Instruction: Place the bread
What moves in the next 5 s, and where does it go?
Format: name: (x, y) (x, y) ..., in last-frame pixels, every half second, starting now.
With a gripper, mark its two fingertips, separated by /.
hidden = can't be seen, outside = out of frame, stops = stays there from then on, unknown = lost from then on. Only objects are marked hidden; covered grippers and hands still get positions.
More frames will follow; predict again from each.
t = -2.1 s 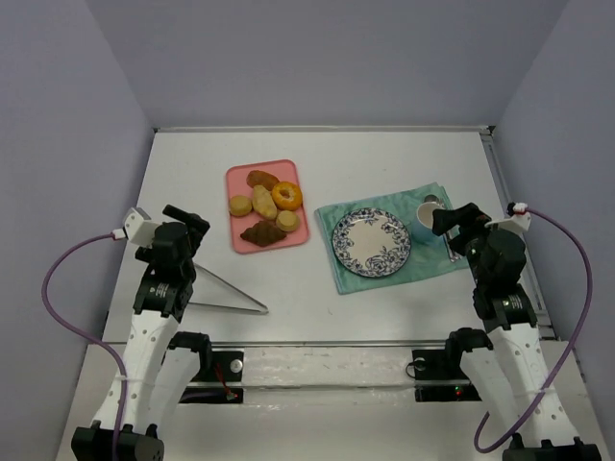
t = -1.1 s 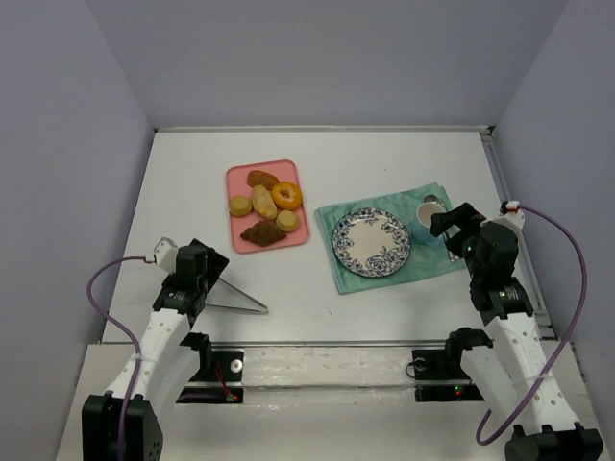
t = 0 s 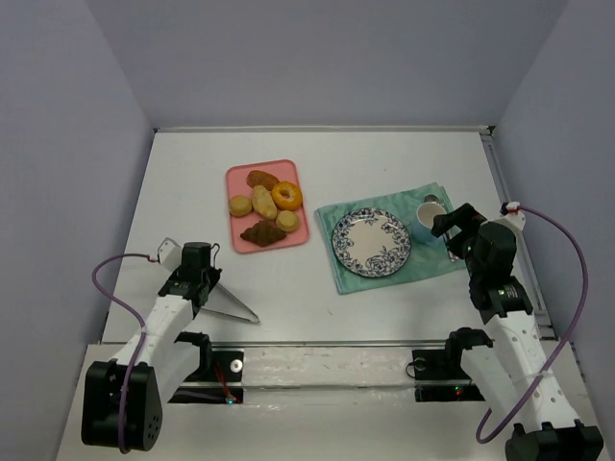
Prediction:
metal tongs: (208, 292) (211, 277) (258, 228) (302, 220) (307, 225) (308, 232) (308, 234) (308, 234) (303, 240) (290, 231) (272, 211)
robot's left gripper: (210, 274)/(211, 274) (210, 254)/(210, 254) (278, 215)/(278, 216) (319, 222)/(319, 222) (320, 224)/(320, 224) (321, 234)/(321, 234) (319, 240)/(319, 240) (321, 239)/(321, 239) (309, 237)/(309, 237) (292, 218)/(305, 248) (255, 208)/(276, 217)
robot's right gripper: (438, 216)/(463, 233) (432, 216)/(458, 230) (371, 254)/(379, 233) (321, 293)/(321, 267) (301, 272)/(303, 245) (295, 269)/(294, 246) (304, 286)/(295, 265) (299, 284)/(292, 271) (297, 281)/(293, 274) (296, 269)/(295, 263) (294, 233)/(298, 230)

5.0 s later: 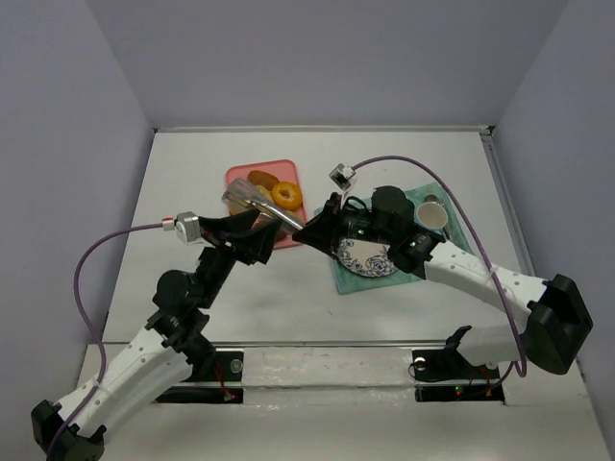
metal tongs: (272, 211) (322, 231) (320, 230) (315, 235) (312, 238) (307, 240) (306, 240) (316, 238) (352, 244) (386, 260) (389, 260)
small round bun: (287, 221) (287, 221) (287, 221) (287, 221) (287, 221) (287, 221) (287, 220) (298, 212) (342, 216) (383, 237) (384, 238)
robot's left gripper: (255, 208)/(276, 217) (213, 225)/(239, 211) (205, 227)/(229, 211) stops
robot's right gripper: (295, 233)/(298, 229) (325, 247)/(330, 245) (323, 246)/(331, 241) (327, 245)/(335, 236) (330, 244)/(338, 233) (323, 250)/(332, 237) (321, 247)/(326, 239) (324, 240)/(330, 233) (374, 259)/(382, 255) (388, 276)/(399, 273) (387, 271)/(403, 267)

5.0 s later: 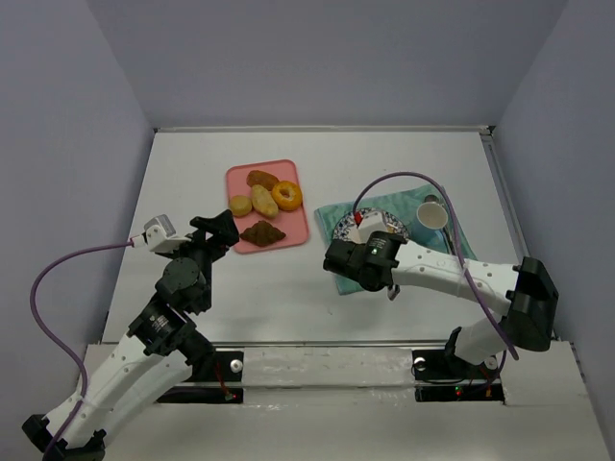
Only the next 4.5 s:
metal tongs: (389, 260) (374, 251) (337, 231) (307, 275) (300, 287) (296, 286) (295, 289) (292, 316) (293, 326) (293, 326)
robot's right gripper: (387, 272)/(403, 267) (385, 267)/(402, 262) (353, 239)/(369, 232) (292, 285)/(299, 267) (280, 297)/(289, 275) (299, 261)/(316, 247) (308, 276)/(318, 267) (291, 305)/(299, 292) (300, 267)/(329, 248) (351, 245)/(383, 238)

